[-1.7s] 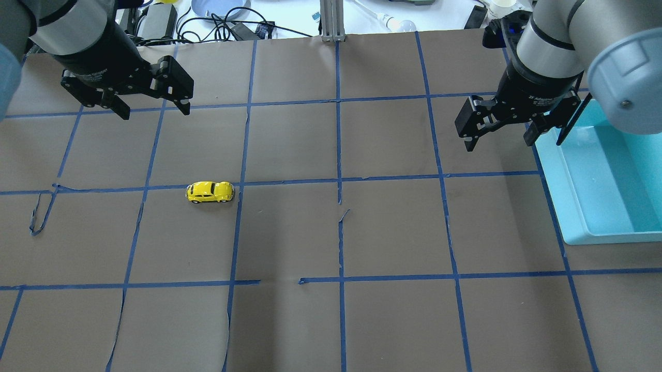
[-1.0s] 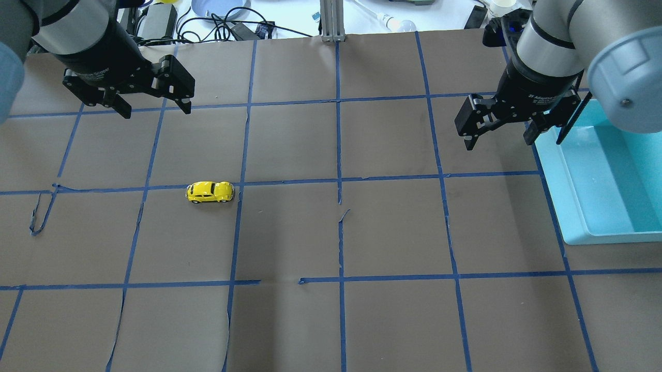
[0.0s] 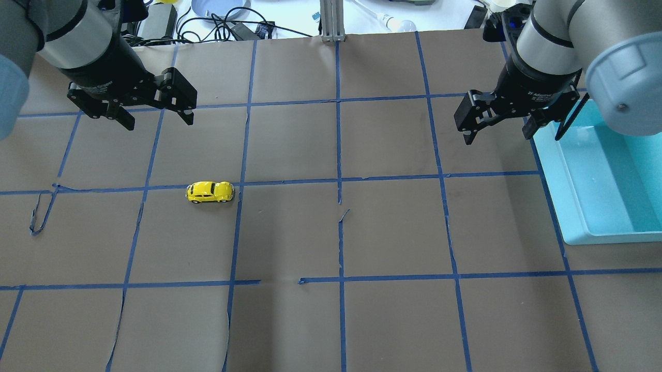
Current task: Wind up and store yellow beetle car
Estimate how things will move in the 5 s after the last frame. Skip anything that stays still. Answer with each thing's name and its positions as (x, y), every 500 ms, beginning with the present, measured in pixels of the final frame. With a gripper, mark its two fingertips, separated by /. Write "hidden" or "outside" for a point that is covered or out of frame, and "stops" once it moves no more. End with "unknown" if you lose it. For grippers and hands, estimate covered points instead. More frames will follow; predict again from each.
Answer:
robot's left gripper: (139, 129)/(192, 123) (134, 125)/(188, 119) (133, 124)/(188, 118) (139, 130)/(192, 127) (149, 142)/(187, 159) (169, 153)/(188, 181) (188, 151)/(190, 183) (198, 163)/(194, 192) (205, 177)/(202, 204) (205, 174)/(203, 200) (208, 174)/(206, 199)

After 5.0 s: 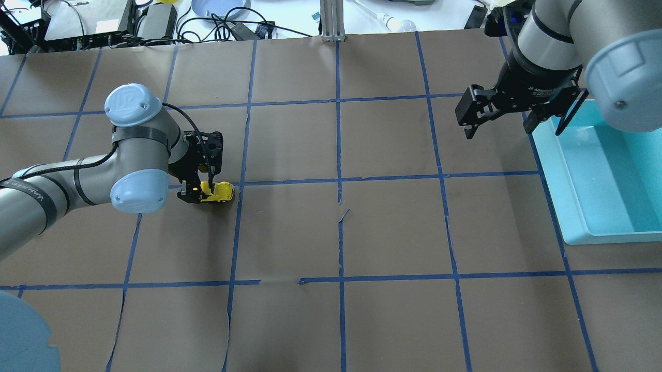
yellow beetle toy car: (210, 192) (210, 192) (210, 192) (210, 192) (210, 193) (206, 194) (189, 195) (171, 196) (164, 196) (191, 194) (275, 187)
robot's left gripper: (208, 175)/(206, 199) (211, 177)/(210, 200) (211, 179)/(209, 202) (209, 181)/(208, 204) (207, 185)/(205, 207) (205, 189)/(204, 204) (188, 191)/(186, 206) (169, 192)/(167, 208) (160, 193)/(159, 209) (158, 184)/(156, 214) (158, 182)/(155, 214)

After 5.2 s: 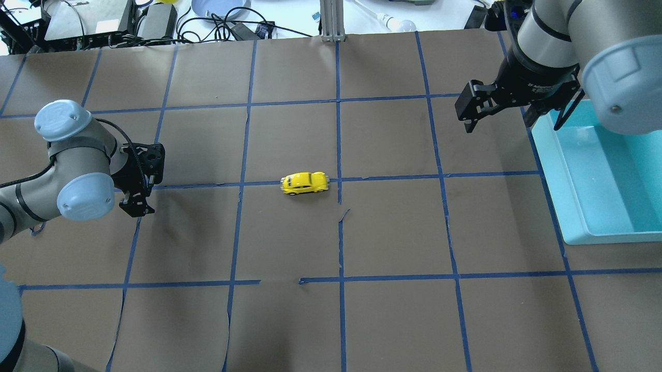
yellow beetle toy car: (305, 184) (419, 172) (501, 163) (513, 161) (514, 161) (514, 161) (514, 161) (514, 161) (514, 161) (515, 161) (512, 143)
robot's left gripper: (157, 181)/(155, 213) (165, 170)/(166, 202) (181, 154)/(193, 182) (184, 141)/(216, 155) (159, 126)/(209, 128) (132, 113)/(190, 107) (134, 105)/(191, 97) (129, 102)/(186, 95) (124, 104)/(180, 97) stops
robot's right gripper: (470, 128)/(524, 122) (471, 129)/(525, 124) (470, 135)/(521, 127) (472, 138)/(507, 112) (508, 146)/(518, 112) (510, 150)/(513, 116) (517, 162)/(514, 130) (518, 170)/(513, 139) (519, 174)/(514, 144) (516, 167)/(514, 152) (506, 151)/(504, 136)

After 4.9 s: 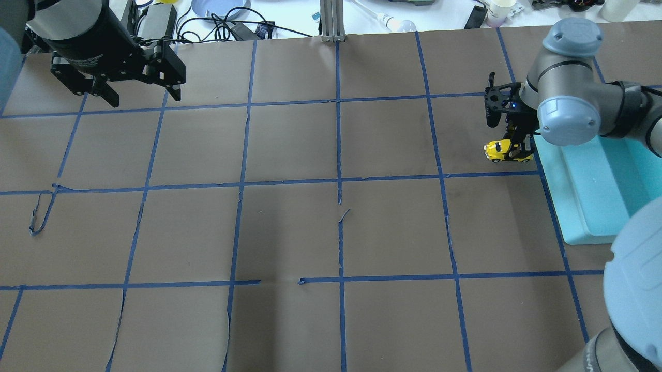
yellow beetle toy car: (509, 151) (526, 114) (594, 121) (614, 152) (597, 175) (593, 179) stops
robot's right gripper: (509, 155)/(507, 140) (519, 121)/(516, 104) (603, 119)/(599, 103) (621, 155)/(615, 139) (609, 174)/(602, 157) (626, 158)/(618, 127) (634, 128)/(653, 97) (583, 87)/(633, 78) (516, 82)/(571, 89) (472, 88)/(528, 95) (469, 89)/(525, 96)

